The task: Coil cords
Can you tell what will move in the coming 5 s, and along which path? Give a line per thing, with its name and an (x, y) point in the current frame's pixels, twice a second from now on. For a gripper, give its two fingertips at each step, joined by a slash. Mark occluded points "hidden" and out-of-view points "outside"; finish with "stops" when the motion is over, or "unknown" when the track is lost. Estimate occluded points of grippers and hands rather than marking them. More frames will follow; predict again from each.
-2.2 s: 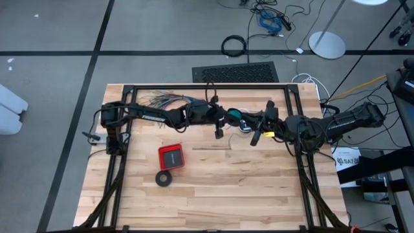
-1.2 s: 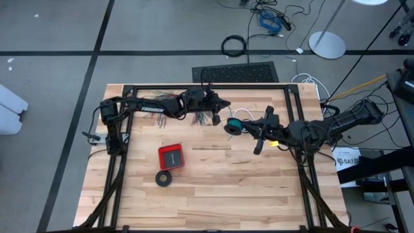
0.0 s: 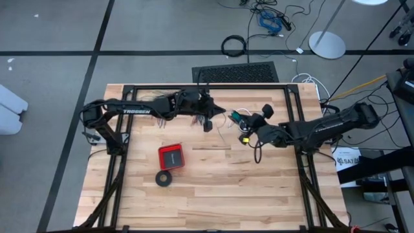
green wire spool: (235, 117) (234, 113) (235, 114) (237, 114) (238, 113) (238, 109) (234, 107) (230, 106) (227, 105) (227, 106) (229, 113)
robot's left gripper: (225, 109)/(225, 109) (225, 116)/(225, 116) (223, 108)/(223, 109) (220, 104)/(220, 104) (222, 109)/(222, 109) (226, 117)/(226, 117) (228, 117)/(228, 117) (231, 122)/(231, 123) (232, 119)/(232, 119) (227, 111)/(228, 113) (224, 104)/(225, 106)
robot's right gripper: (241, 115)/(241, 115) (240, 106)/(240, 106) (239, 111)/(239, 111) (243, 113)/(243, 113) (246, 111)/(246, 111) (246, 106)/(246, 106) (237, 107)/(237, 107) (235, 106)/(235, 106) (234, 104)/(234, 104) (232, 106)/(232, 106) (234, 113)/(234, 113)

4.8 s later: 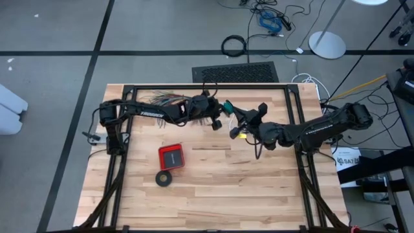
green wire spool: (228, 108) (230, 118) (231, 120) (231, 119) (231, 119) (231, 118) (232, 122) (236, 123) (239, 120) (241, 113) (239, 110)
robot's left gripper: (225, 106)/(226, 109) (224, 105)/(225, 106) (225, 119)/(225, 122) (232, 125)/(232, 130) (234, 121)/(235, 127) (234, 123)/(234, 125) (230, 115)/(230, 115) (229, 108)/(229, 108) (232, 110)/(232, 110) (233, 113)/(233, 113) (236, 115)/(236, 115)
robot's right gripper: (233, 108)/(233, 108) (235, 118)/(235, 118) (237, 117)/(237, 117) (238, 116)/(238, 116) (238, 117)/(238, 117) (238, 116)/(238, 116) (238, 121)/(238, 121) (242, 121)/(242, 121) (244, 118)/(244, 118) (246, 112)/(246, 112) (245, 108)/(245, 108)

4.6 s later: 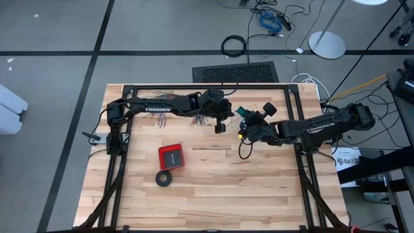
green wire spool: (241, 112) (239, 110) (234, 107) (232, 104) (237, 102) (240, 105) (241, 103) (241, 102) (241, 101) (238, 102) (237, 103)
robot's left gripper: (233, 114)/(233, 114) (237, 115)/(237, 115) (238, 117)/(238, 118) (239, 117)/(239, 120) (239, 117)/(239, 121) (244, 120)/(244, 124) (249, 125)/(249, 129) (242, 123)/(243, 127) (242, 125)/(242, 129) (243, 122)/(243, 126) (242, 121)/(243, 124)
robot's right gripper: (246, 111)/(246, 111) (245, 108)/(245, 108) (240, 108)/(240, 108) (240, 106)/(240, 106) (244, 104)/(244, 104) (248, 106)/(248, 106) (249, 104)/(249, 104) (249, 103)/(249, 103) (249, 103)/(249, 103) (245, 104)/(245, 104) (245, 105)/(245, 105)

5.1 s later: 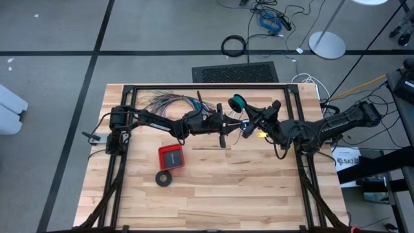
green wire spool: (237, 103) (234, 106) (234, 111) (236, 115) (240, 117) (239, 120) (236, 124) (235, 126) stops
robot's left gripper: (242, 121)/(243, 124) (242, 122)/(243, 122) (240, 114)/(240, 115) (236, 114)/(236, 114) (234, 113)/(234, 113) (233, 113)/(233, 114) (226, 120)/(226, 121) (223, 124)/(223, 125) (222, 127)/(222, 128) stops
robot's right gripper: (245, 105)/(245, 105) (242, 107)/(242, 107) (241, 111)/(241, 111) (244, 116)/(244, 116) (247, 118)/(247, 118) (247, 121)/(247, 121) (245, 123)/(245, 123) (243, 126)/(243, 126) stops

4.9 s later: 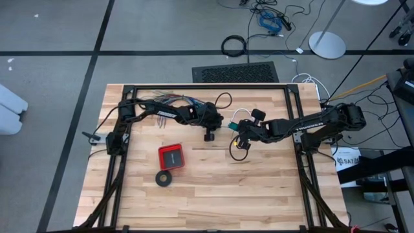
green wire spool: (234, 126) (234, 126) (235, 127) (232, 125) (233, 124) (232, 124) (231, 127) (229, 130) (228, 132) (226, 133) (223, 128)
robot's left gripper: (220, 126)/(220, 127) (218, 124)/(218, 124) (223, 115)/(223, 115) (229, 121)/(229, 121) (229, 122)/(229, 122) (229, 122)/(229, 122) (228, 125)/(228, 126) (229, 122)/(229, 127) (228, 120)/(228, 126) (227, 115)/(226, 121) (220, 115)/(220, 121)
robot's right gripper: (242, 126)/(242, 126) (243, 127)/(243, 127) (244, 126)/(244, 126) (240, 125)/(240, 125) (241, 122)/(241, 122) (239, 125)/(239, 125) (237, 130)/(237, 130) (234, 132)/(234, 132) (234, 135)/(234, 135) (234, 133)/(234, 133) (232, 131)/(232, 131)

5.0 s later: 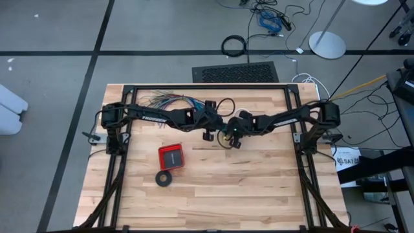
robot's left gripper: (220, 115)/(220, 121) (220, 116)/(219, 122) (217, 115)/(217, 120) (214, 107)/(214, 113) (198, 101)/(199, 107) (170, 102)/(172, 109) (156, 110)/(159, 116) (158, 114)/(160, 120) (161, 117)/(163, 123) (161, 117)/(163, 122) (159, 114)/(162, 119)
robot's right gripper: (232, 131)/(232, 131) (231, 128)/(231, 127) (228, 129)/(229, 127) (229, 130)/(232, 123) (242, 127)/(245, 119) (267, 121)/(270, 111) (270, 127)/(271, 117) (271, 128)/(272, 118) (264, 134)/(265, 125) (262, 143)/(263, 134) (262, 142)/(263, 134)

